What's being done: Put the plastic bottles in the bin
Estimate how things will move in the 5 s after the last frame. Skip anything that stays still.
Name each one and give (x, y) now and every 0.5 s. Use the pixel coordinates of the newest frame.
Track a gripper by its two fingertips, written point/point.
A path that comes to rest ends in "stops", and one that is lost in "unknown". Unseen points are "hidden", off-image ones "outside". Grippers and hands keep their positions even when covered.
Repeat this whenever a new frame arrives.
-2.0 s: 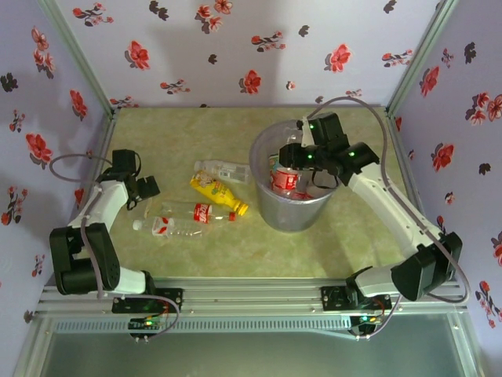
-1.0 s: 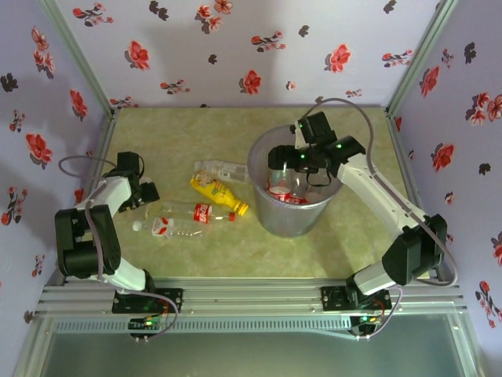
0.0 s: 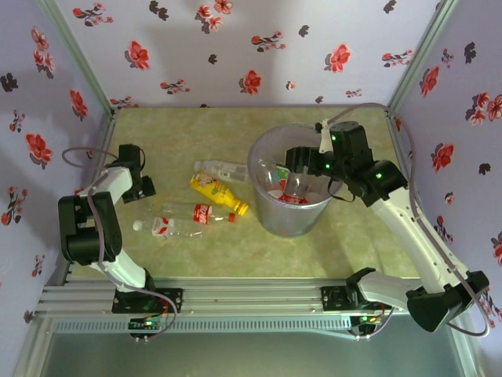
clear bottle with green and cream label: (133, 185) (170, 158) (213, 156) (217, 156) (217, 152) (249, 137) (281, 122) (302, 145) (302, 166) (298, 173) (292, 176)
robot's left gripper: (134, 197)/(147, 192) (158, 161)/(171, 158) (208, 150)/(218, 157) (215, 149)/(225, 158) (213, 145)/(224, 154) (199, 143)/(222, 160) (195, 162)/(219, 168) (191, 171)/(216, 167) stops
robot's right gripper: (290, 156)/(314, 156) (282, 149)/(304, 150) (237, 123)/(257, 124) (214, 132)/(231, 134) (214, 133)/(224, 134) (219, 118)/(228, 119) (274, 83)/(286, 83) (298, 129)/(310, 126) (293, 151)/(304, 147) (288, 157)/(299, 153) (286, 145)/(307, 137)

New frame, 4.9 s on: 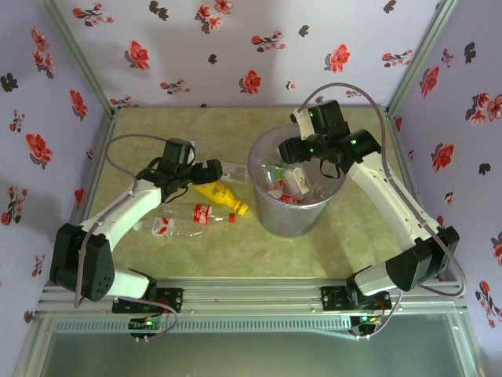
yellow bottle: (217, 192) (217, 192) (217, 192) (217, 192) (219, 195) (220, 197) (222, 196) (215, 183) (208, 162) (208, 139) (211, 129)
robot's left gripper: (192, 174)/(217, 169) (192, 173)/(217, 168) (190, 174)/(215, 169) (184, 187)/(205, 174) (192, 195)/(209, 180) (196, 190)/(209, 178) (196, 189)/(208, 177) (188, 179)/(198, 165) (186, 164)/(188, 147) (191, 147)/(182, 130) (200, 143)/(190, 127)
robot's right gripper: (285, 150)/(304, 143) (288, 149)/(302, 144) (281, 159)/(300, 153) (287, 150)/(315, 144) (295, 161)/(325, 157) (299, 165)/(329, 160) (300, 164)/(330, 160) (299, 163)/(329, 159) (284, 147)/(312, 144) (238, 127)/(263, 120) (206, 119)/(230, 114)

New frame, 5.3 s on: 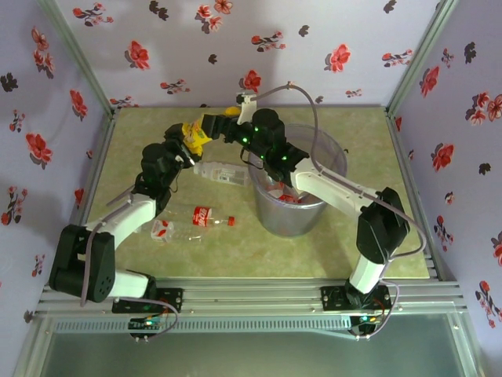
yellow bottle: (209, 127) (208, 126) (208, 125) (226, 104) (294, 91) (311, 115) (312, 147) (312, 167) (315, 180) (318, 185) (318, 185)
robot's left gripper: (198, 141)/(187, 126) (198, 139)/(188, 124) (198, 141)/(182, 118) (180, 158)/(177, 133) (194, 135)/(212, 122) (231, 143)/(254, 141) (235, 148)/(258, 147) (236, 149)/(259, 148) (238, 149)/(261, 148) (238, 149)/(262, 148) (221, 132)/(249, 129)
robot's right gripper: (204, 116)/(224, 113) (211, 112)/(222, 112) (212, 113)/(222, 112) (227, 89)/(239, 88) (300, 68)/(315, 67) (315, 111)/(331, 108) (303, 133)/(316, 128) (294, 156)/(307, 149) (294, 149)/(312, 141) (295, 157)/(312, 151) (295, 139)/(320, 134)

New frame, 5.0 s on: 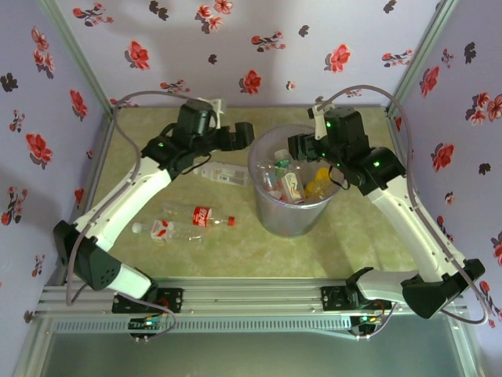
clear bottle with white label: (224, 173) (224, 173) (224, 173) (224, 174) (220, 173) (210, 164) (200, 155) (200, 149) (203, 147) (210, 139) (252, 111)
robot's left gripper: (222, 132)/(250, 130) (183, 158)/(202, 139) (193, 182)/(204, 158) (201, 185)/(207, 164) (203, 180)/(206, 168) (182, 157)/(184, 144) (169, 141)/(175, 129) (176, 128)/(183, 119) (183, 124)/(190, 117) (179, 128)/(192, 112) (188, 124)/(202, 114)
robot's right gripper: (295, 139)/(320, 134) (296, 144)/(321, 139) (302, 149)/(328, 144) (304, 150)/(330, 145) (305, 152)/(331, 147) (289, 143)/(315, 135) (237, 137)/(262, 124) (191, 159)/(212, 145) (190, 162)/(209, 150) (192, 152)/(206, 144) (247, 109)/(263, 102)

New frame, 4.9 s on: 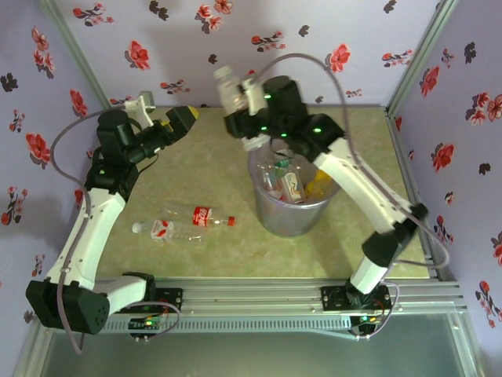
clear bottle with white label: (239, 108) (302, 123) (298, 145) (298, 151) (298, 155) (297, 162) (296, 165) (296, 170) stops
robot's left gripper: (182, 122)/(196, 111) (224, 140)/(238, 134) (242, 149)/(256, 145) (248, 152)/(262, 148) (249, 153)/(262, 149) (251, 154)/(264, 150) (251, 154)/(264, 150) (250, 150)/(265, 146) (214, 143)/(237, 135) (150, 209)/(170, 187) (158, 214)/(174, 193)
robot's right gripper: (227, 119)/(243, 111) (290, 129)/(306, 125) (290, 148)/(308, 142) (294, 136)/(313, 130) (295, 157)/(306, 154) (295, 161)/(306, 158) (293, 164)/(304, 161) (291, 158)/(306, 154) (291, 148)/(315, 142) (292, 148)/(319, 141) (294, 154)/(321, 147)

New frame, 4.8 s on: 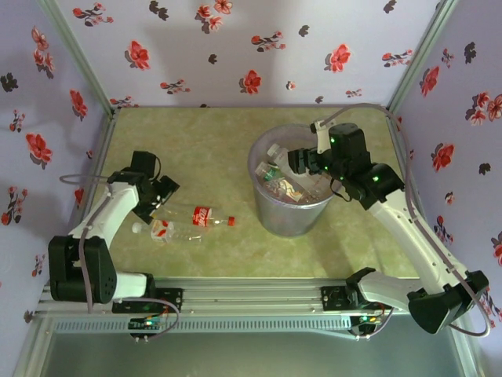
translucent grey bin: (295, 179) (295, 179) (295, 179) (295, 179) (295, 179) (295, 179) (295, 179) (316, 174) (336, 168) stops
clear bottle with wide red label: (271, 188) (271, 188) (271, 188) (271, 188) (271, 188) (271, 188) (271, 188) (293, 181) (314, 174) stops
clear bottle with green and cream label: (281, 184) (281, 184) (281, 184) (281, 184) (281, 184) (281, 184) (281, 184) (301, 177) (321, 170) stops
clear bottle with white label: (296, 170) (296, 170) (296, 170) (296, 170) (296, 170) (296, 170) (296, 170) (317, 165) (338, 160) stops
Coca-Cola bottle with red cap: (195, 216) (196, 214) (197, 205) (193, 176) (193, 144) (204, 141) (214, 137) (261, 125) (312, 112) (333, 116) (345, 129)
robot's left gripper: (155, 214)/(173, 192) (162, 217)/(177, 197) (170, 215)/(179, 201) (165, 170)/(174, 157) (163, 116)/(175, 109) (186, 115)/(198, 114) (184, 110)/(207, 109) (154, 130)/(176, 118) (159, 152)/(178, 134) (161, 181)/(180, 163) (154, 202)/(175, 182)
robot's right gripper: (293, 153)/(320, 146) (294, 154)/(321, 147) (295, 155)/(322, 148) (287, 150)/(314, 141) (216, 156)/(240, 140) (190, 160)/(208, 149) (200, 150)/(210, 144) (273, 108)/(287, 104) (286, 119)/(299, 116) (327, 117)/(342, 113) (343, 131)/(357, 126)

